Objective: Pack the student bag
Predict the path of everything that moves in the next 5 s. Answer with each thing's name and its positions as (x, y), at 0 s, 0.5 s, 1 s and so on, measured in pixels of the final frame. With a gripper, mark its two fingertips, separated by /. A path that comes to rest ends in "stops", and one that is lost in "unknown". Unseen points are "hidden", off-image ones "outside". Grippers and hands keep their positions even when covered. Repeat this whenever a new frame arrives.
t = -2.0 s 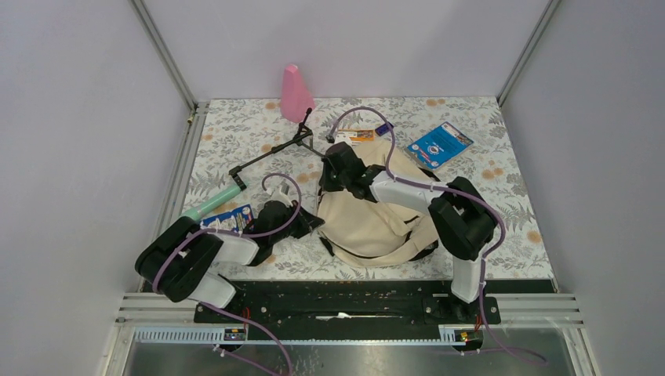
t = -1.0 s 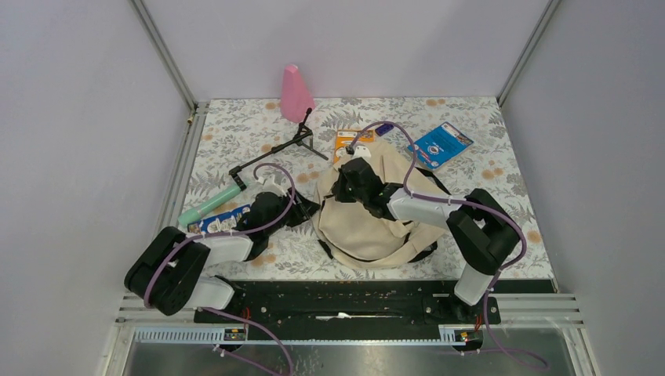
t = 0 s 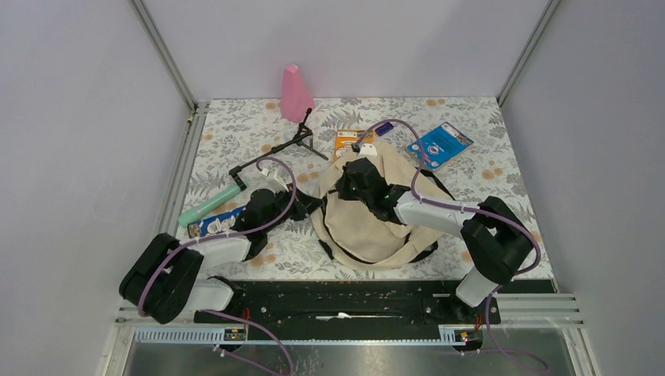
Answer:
beige backpack: (377, 209) (377, 211) (375, 215) (376, 220) (374, 221) (372, 221) (372, 221) (372, 221) (370, 221) (364, 220) (362, 214)
robot's left gripper: (322, 200)/(322, 200) (308, 211)/(309, 211) (302, 215)/(302, 215) (300, 215)/(300, 215) (299, 216)/(299, 216) (300, 218)/(300, 218) (300, 219)/(300, 219) (300, 218)/(300, 218) (300, 218)/(300, 218) (293, 207)/(293, 207) (291, 177)/(292, 177)
robot's right gripper: (339, 185)/(339, 185) (339, 193)/(339, 193) (347, 190)/(347, 190) (356, 181)/(356, 181) (352, 179)/(371, 176) (336, 231)/(349, 221) (328, 266)/(337, 257) (329, 262)/(337, 256) (337, 251)/(337, 251) (370, 214)/(370, 214) (386, 188)/(386, 188)

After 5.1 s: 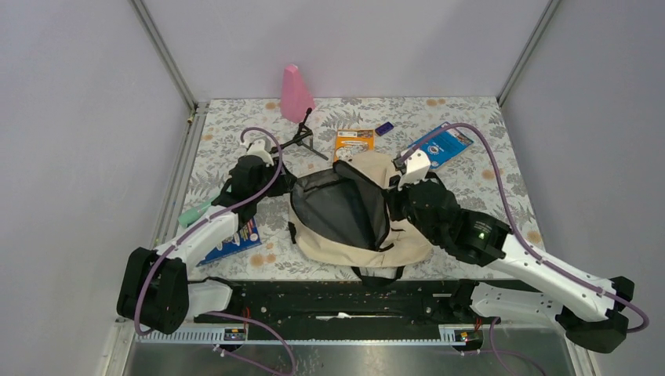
dark blue picture book: (226, 236) (226, 236) (226, 236) (226, 236) (226, 236) (225, 234) (224, 231) (223, 229) (252, 213) (269, 202) (275, 199)
robot's left gripper: (286, 180)/(295, 178) (259, 203)/(283, 194) (238, 230)/(264, 217) (236, 218)/(264, 207) (233, 220)/(256, 213) (240, 220)/(250, 218) (242, 219)/(243, 219) (243, 206)/(244, 206) (249, 198)/(250, 197) (264, 192)/(265, 191) (269, 188)/(270, 188)
robot's right gripper: (383, 190)/(383, 190) (387, 202)/(387, 202) (386, 204)/(386, 204) (381, 204)/(381, 204) (394, 209)/(394, 209) (394, 210)/(394, 210) (395, 211)/(395, 211) (385, 210)/(409, 215) (394, 197)/(422, 200) (341, 204)/(367, 198) (281, 217)/(305, 200)

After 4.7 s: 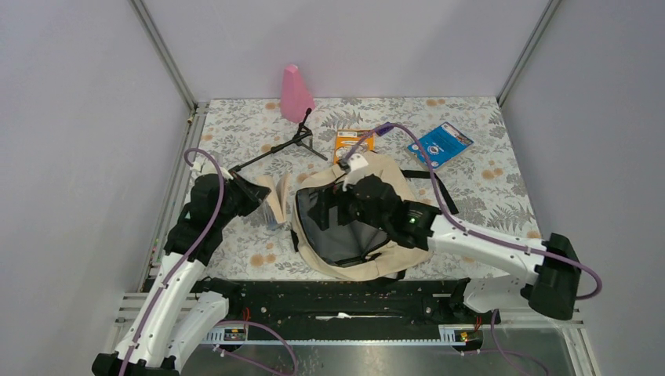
dark blue picture book: (273, 200) (276, 198) (291, 188) (305, 178) (328, 160) (321, 168) (313, 175) (309, 180) (308, 194) (306, 205) (305, 215)
robot's left gripper: (267, 190)/(268, 189) (270, 188)/(270, 187) (268, 186)/(269, 185) (260, 191)/(280, 180) (276, 188)/(293, 188) (287, 181)/(297, 184) (293, 184)/(296, 189) (296, 188)/(295, 190) (292, 200)/(294, 199) (289, 214)/(292, 212) (288, 221)/(291, 218)
robot's right gripper: (309, 212)/(334, 200) (268, 221)/(292, 202) (269, 210)/(282, 201) (301, 199)/(307, 196) (352, 170)/(358, 169) (352, 179)/(355, 178) (351, 182)/(352, 180) (348, 183)/(351, 181) (378, 185)/(405, 183) (383, 212)/(402, 211) (386, 201)/(386, 201)

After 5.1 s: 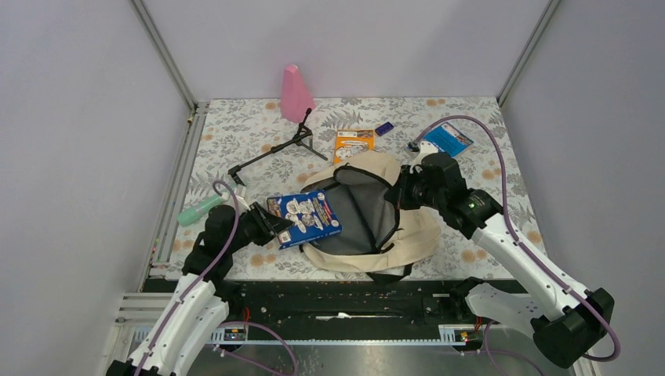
beige backpack: (369, 215) (374, 214) (377, 211) (381, 208) (383, 207) (383, 207) (383, 207) (377, 209) (365, 213) (348, 215) (337, 216)
dark blue picture book: (304, 218) (317, 218) (335, 216) (348, 208) (355, 207) (361, 210) (361, 211) (355, 211) (348, 211) hidden hidden
robot's left gripper: (289, 224)/(292, 222) (302, 222)/(305, 220) (323, 221)/(325, 219) (350, 210)/(352, 207) (355, 211)/(364, 207) (328, 202)/(350, 197) (306, 213)/(320, 209) (319, 220)/(322, 219) (286, 213)/(286, 213) (259, 225)/(275, 215) (246, 203)/(273, 193)
robot's right gripper: (387, 195)/(387, 195) (386, 196)/(386, 196) (383, 187)/(383, 187) (381, 185)/(381, 185) (379, 185)/(379, 185) (379, 184)/(379, 184) (380, 184)/(380, 184) (378, 186)/(378, 186) (346, 204)/(346, 204) (334, 195)/(357, 191) (405, 157)/(429, 167)

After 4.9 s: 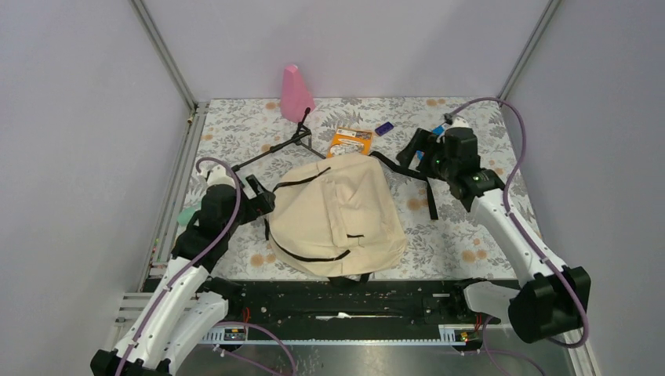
light blue book: (439, 145) (439, 145) (439, 145) (438, 142) (436, 138) (436, 137) (435, 137) (434, 137) stops
robot's left gripper: (246, 206)/(272, 195) (254, 213)/(281, 204) (266, 224)/(288, 216) (282, 222)/(291, 219) (287, 221)/(293, 218) (295, 217)/(296, 217) (325, 205)/(326, 205) (358, 210)/(361, 210) (341, 201)/(362, 203) (323, 201)/(346, 203) (311, 201)/(336, 205)
robot's right gripper: (397, 156)/(423, 165) (436, 158)/(450, 176) (432, 156)/(442, 173) (433, 156)/(438, 164) (434, 153)/(436, 158) (434, 150)/(437, 156) (432, 151)/(437, 165) (432, 150)/(434, 159) (433, 149)/(433, 149) (440, 163)/(440, 163) (415, 134)/(434, 148)

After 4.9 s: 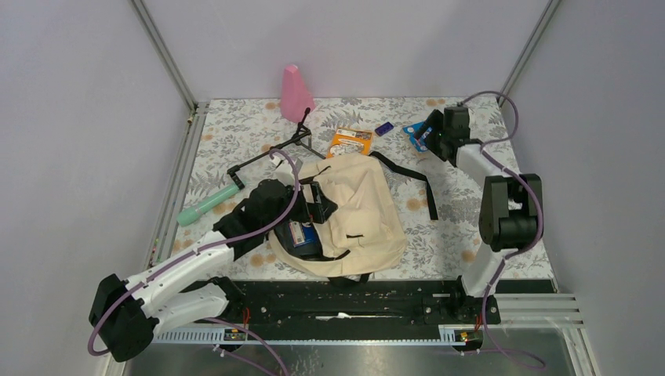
light blue book: (433, 132) (434, 132) (435, 133) (438, 127) (439, 123) (439, 123) (439, 123) (440, 123) (441, 123) (440, 135) (452, 168)
robot's left gripper: (311, 201)/(336, 205) (326, 205)/(349, 209) (333, 204)/(356, 207) (346, 203)/(368, 206) (350, 204)/(371, 206) (351, 204)/(372, 205) (353, 204)/(373, 205) (353, 204)/(373, 205) (353, 204)/(373, 205) (361, 205)/(382, 206) (358, 206)/(381, 211)
robot's right gripper: (416, 135)/(433, 149) (409, 141)/(433, 148) (412, 161)/(434, 153) (424, 156)/(434, 149) (421, 154)/(435, 138) (417, 152)/(431, 136) (412, 149)/(428, 131) (412, 145)/(424, 131) (419, 143)/(422, 140) (421, 147)/(425, 145) (434, 165)/(438, 164)

